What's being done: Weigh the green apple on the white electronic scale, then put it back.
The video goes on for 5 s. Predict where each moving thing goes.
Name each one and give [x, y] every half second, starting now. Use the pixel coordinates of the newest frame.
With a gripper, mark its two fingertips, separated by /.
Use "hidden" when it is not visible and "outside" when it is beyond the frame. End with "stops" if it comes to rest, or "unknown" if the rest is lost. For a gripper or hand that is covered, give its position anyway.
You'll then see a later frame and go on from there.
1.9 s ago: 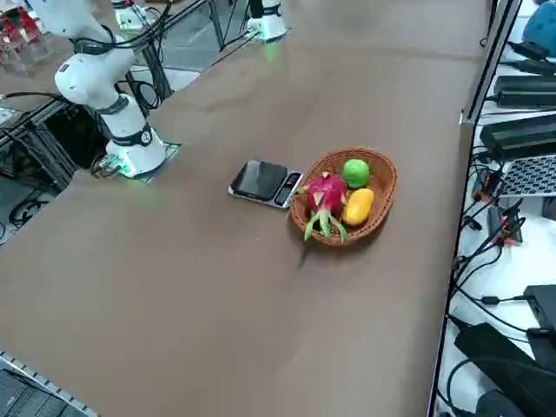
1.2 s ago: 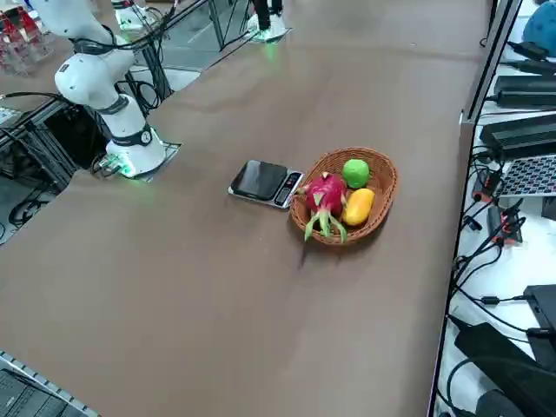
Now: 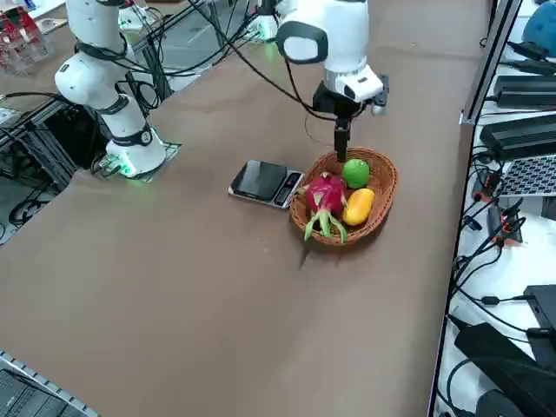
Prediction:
green apple: [356, 173] [356, 173] [356, 173] [356, 173] [356, 173] [356, 174] [336, 156] [316, 138] [286, 152] [263, 163] [261, 170]
gripper: [341, 161]/[346, 139] [349, 170]/[352, 149] [352, 175]/[355, 154] [354, 182]/[357, 161] [353, 185]/[356, 165] [354, 185]/[356, 169] [346, 169]/[349, 153] [312, 148]/[317, 133] [274, 157]/[280, 142] [258, 173]/[265, 159] [256, 180]/[263, 166]

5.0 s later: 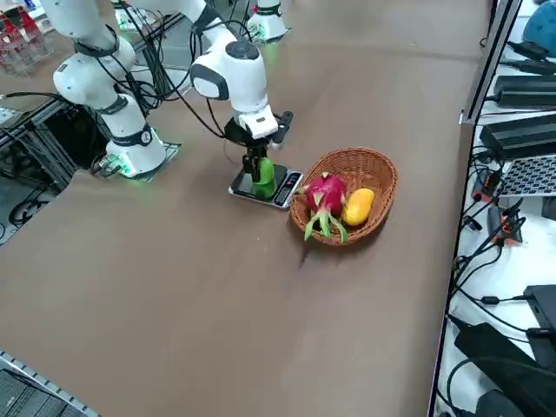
gripper: [256, 180]/[263, 166] [254, 183]/[264, 163] [261, 174]/[271, 154] [270, 146]/[280, 124] [267, 99]/[279, 78] [251, 68]/[264, 48] [245, 65]/[259, 44] [260, 117]/[273, 95] [263, 151]/[274, 130] [254, 165]/[266, 145] [254, 172]/[265, 152]

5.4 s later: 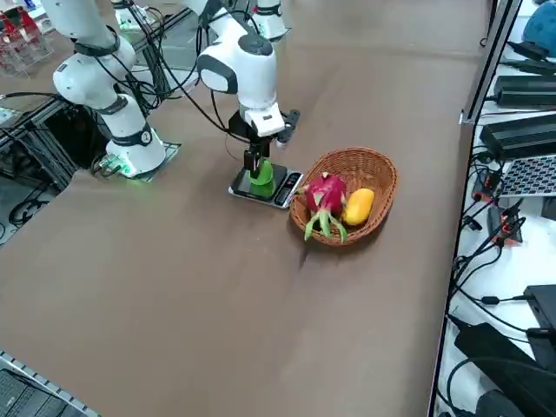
green apple: [259, 170] [259, 171] [261, 170] [264, 167] [289, 160] [320, 150] [340, 150] [347, 160] [354, 169] [357, 173] [358, 174]
gripper: [254, 177]/[265, 157] [254, 182]/[265, 161] [256, 183]/[265, 166] [260, 180]/[267, 165] [278, 164]/[284, 149] [313, 154]/[318, 138] [349, 162]/[350, 146] [358, 172]/[358, 156] [354, 180]/[355, 165] [357, 185]/[358, 163] [367, 159]/[368, 137]

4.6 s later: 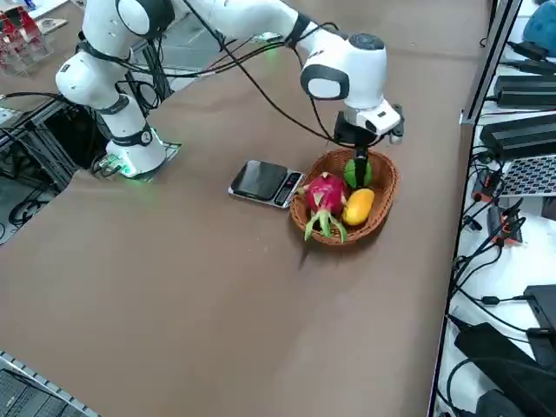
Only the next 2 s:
gripper: [360, 183]/[361, 162] [365, 145]/[368, 123] [330, 79]/[338, 59] [292, 36]/[304, 17] [264, 23]/[279, 5]

